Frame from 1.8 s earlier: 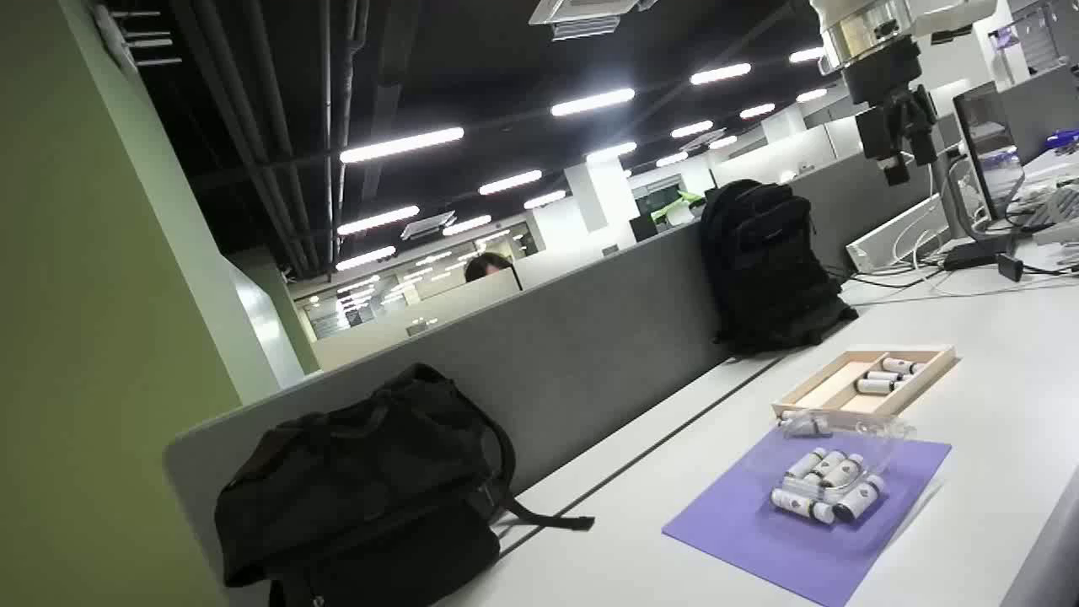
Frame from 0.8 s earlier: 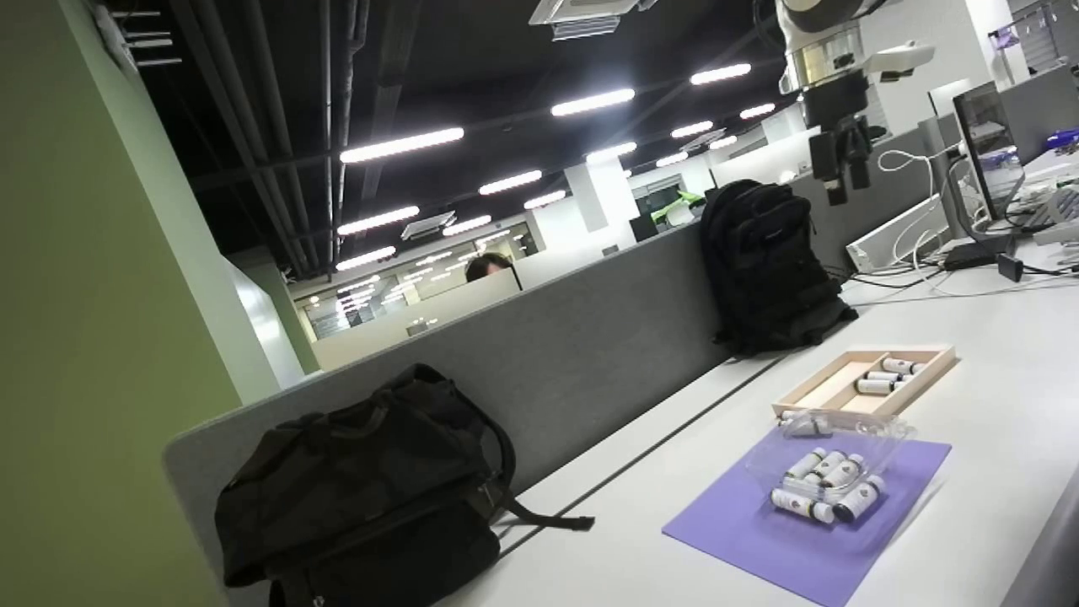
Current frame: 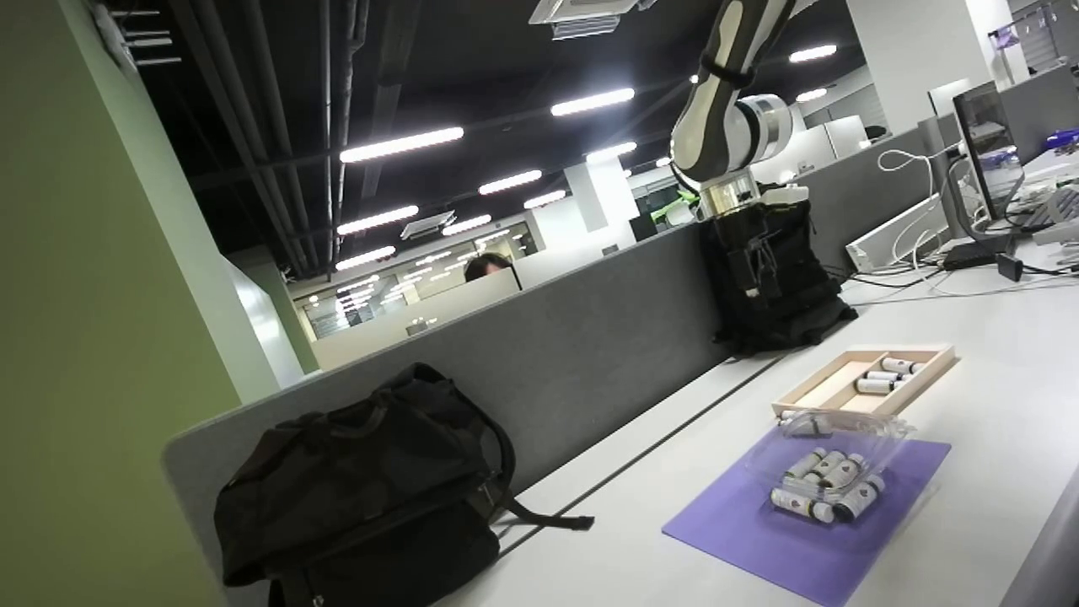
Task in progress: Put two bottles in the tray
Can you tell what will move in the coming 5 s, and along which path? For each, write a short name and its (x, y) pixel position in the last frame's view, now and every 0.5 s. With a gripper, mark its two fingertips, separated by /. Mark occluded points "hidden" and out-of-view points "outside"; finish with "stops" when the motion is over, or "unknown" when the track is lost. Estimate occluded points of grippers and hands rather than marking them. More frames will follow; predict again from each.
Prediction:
small white bottle: (803, 428) (803, 428) (803, 428) (803, 428) (803, 428) (803, 428) (803, 428) (803, 428) (803, 428) (801, 427) (796, 406)
gripper: (772, 296)/(761, 308) (769, 299)/(758, 311) (792, 363)/(784, 378) (816, 404)/(807, 419) (814, 401)/(801, 413) (791, 399)/(777, 409) (779, 422)/(763, 432) (783, 417)/(767, 427) (791, 422)/(776, 432) (793, 429)/(785, 435) (797, 417)/(790, 421)

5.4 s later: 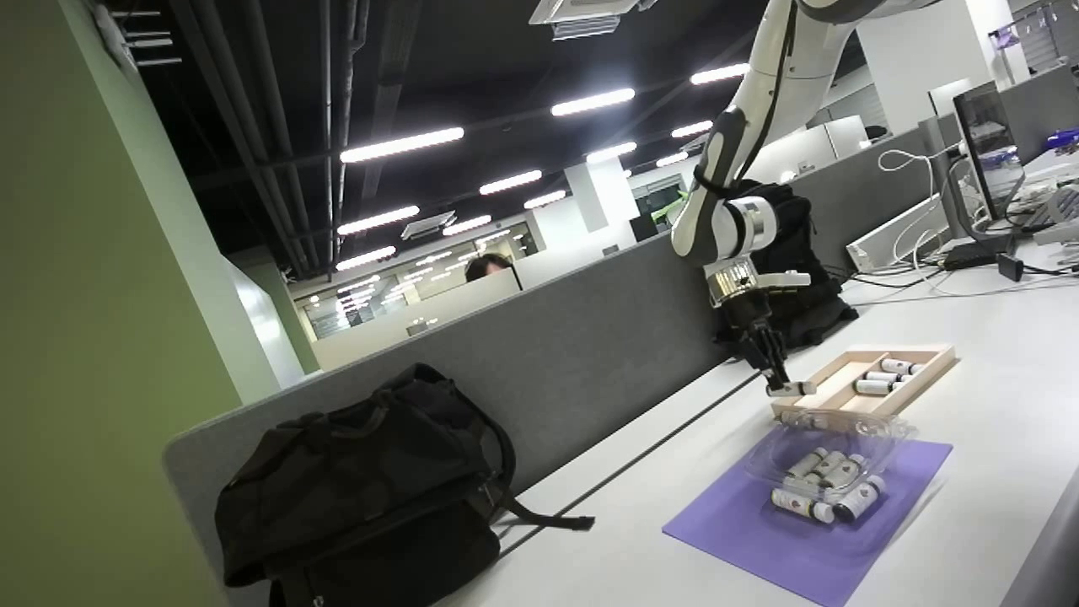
small white bottle: (792, 390) (819, 387) (849, 392) (860, 397) (861, 394) (862, 390) (871, 386) (879, 381) (879, 388) stops
gripper: (785, 386)/(777, 389) (818, 371)/(809, 375) (852, 388)/(841, 392) (861, 391)/(850, 395) (862, 387)/(851, 392) (860, 385)/(849, 389) (865, 382)/(854, 387) (878, 376)/(867, 381) (887, 366)/(877, 372) (877, 346)/(856, 359) (820, 349)/(797, 361)

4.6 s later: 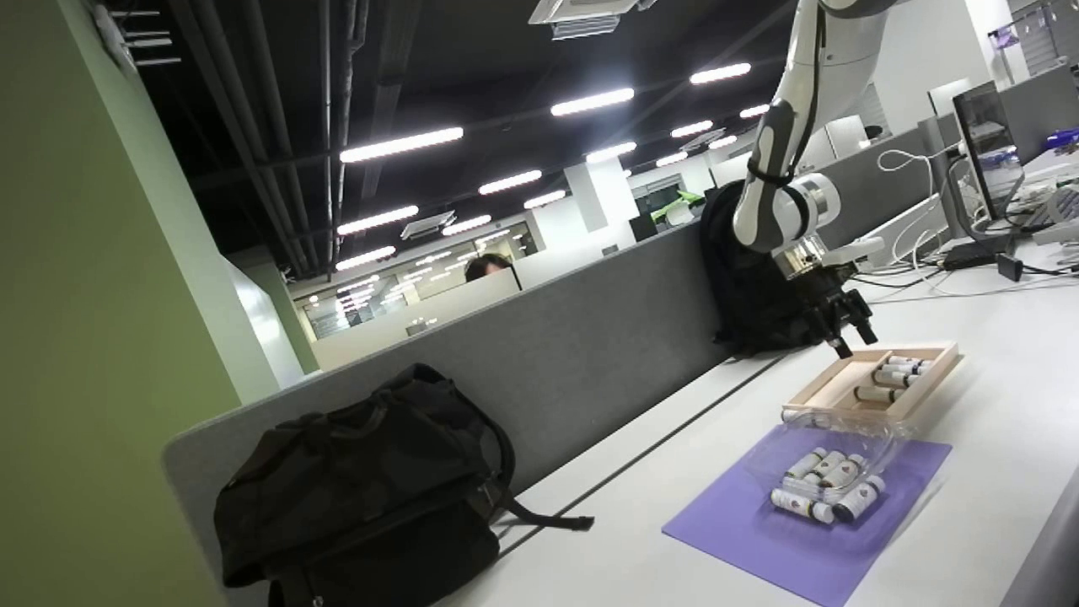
gripper: (870, 342)/(848, 355) (805, 355)/(784, 367) (775, 400)/(761, 413) (784, 407)/(768, 420) (792, 404)/(775, 417) (795, 407)/(778, 420) (800, 409)/(782, 421) (792, 417)/(769, 421) (794, 413)/(768, 412) (806, 406)/(781, 410) (794, 408)/(770, 413)

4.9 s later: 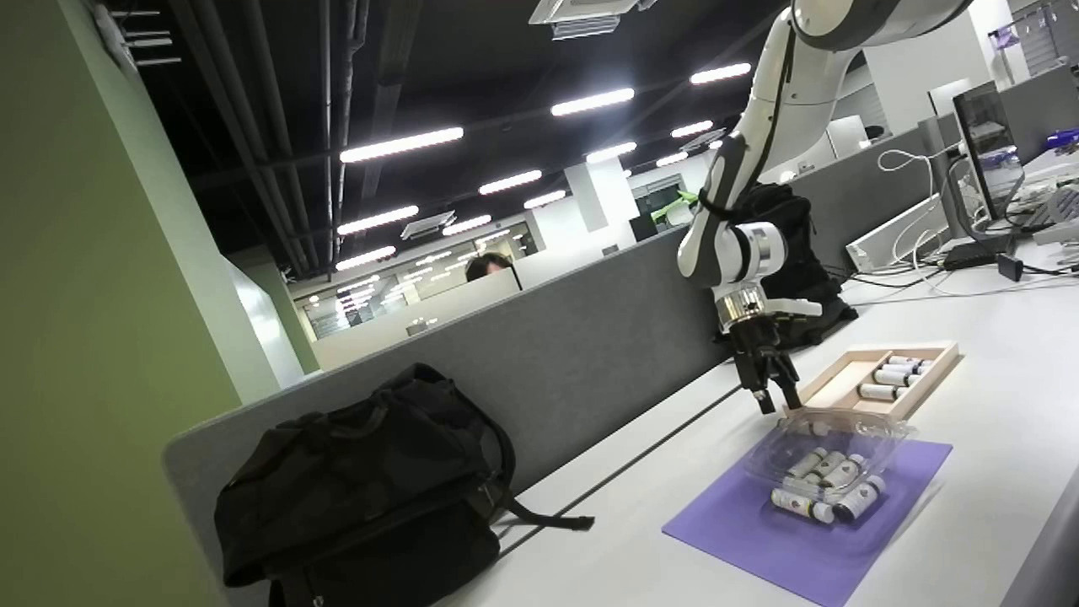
small white bottle: (809, 427) (809, 427) (809, 427) (808, 427) (808, 420) (808, 396) (823, 387) (845, 386) (859, 386) stops
gripper: (794, 407)/(771, 412) (795, 412)/(772, 417) (803, 421)/(782, 428) (804, 427)/(793, 432) (804, 423)/(797, 426) (801, 388)/(792, 391) (837, 387)/(828, 390) (857, 385)/(847, 388) (874, 383)/(863, 387) stops

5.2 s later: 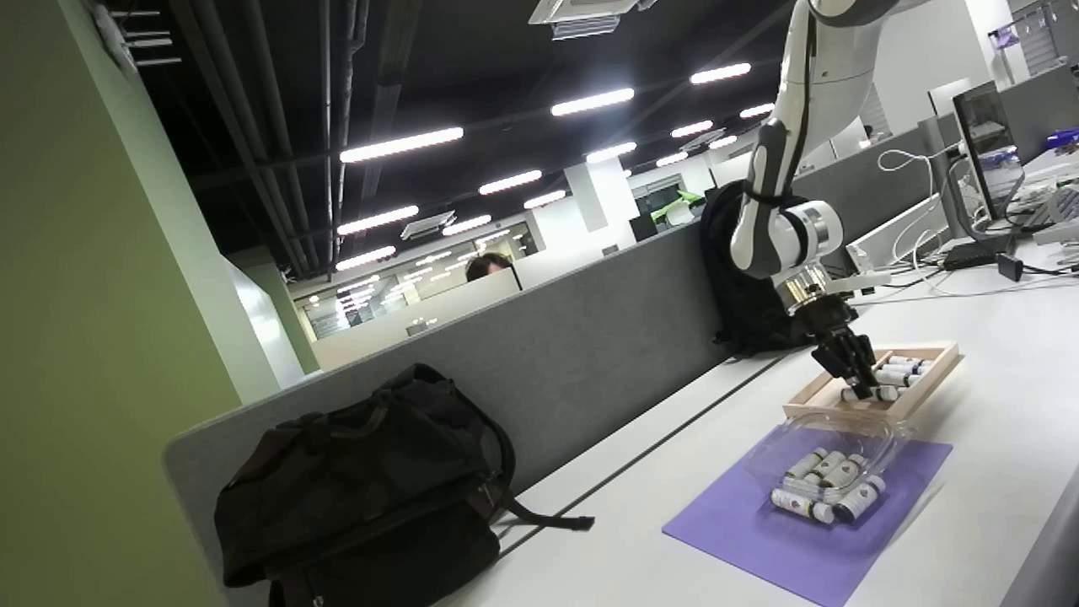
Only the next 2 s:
small white bottle: (878, 393) (878, 393) (884, 390) (897, 383) (897, 381)
small white bottle: (863, 393) (863, 393) (869, 390) (884, 386) (887, 390)
gripper: (875, 392)/(865, 396) (874, 394)/(864, 398) (880, 388)/(869, 393) (898, 380)/(887, 385) (887, 359)/(868, 368)

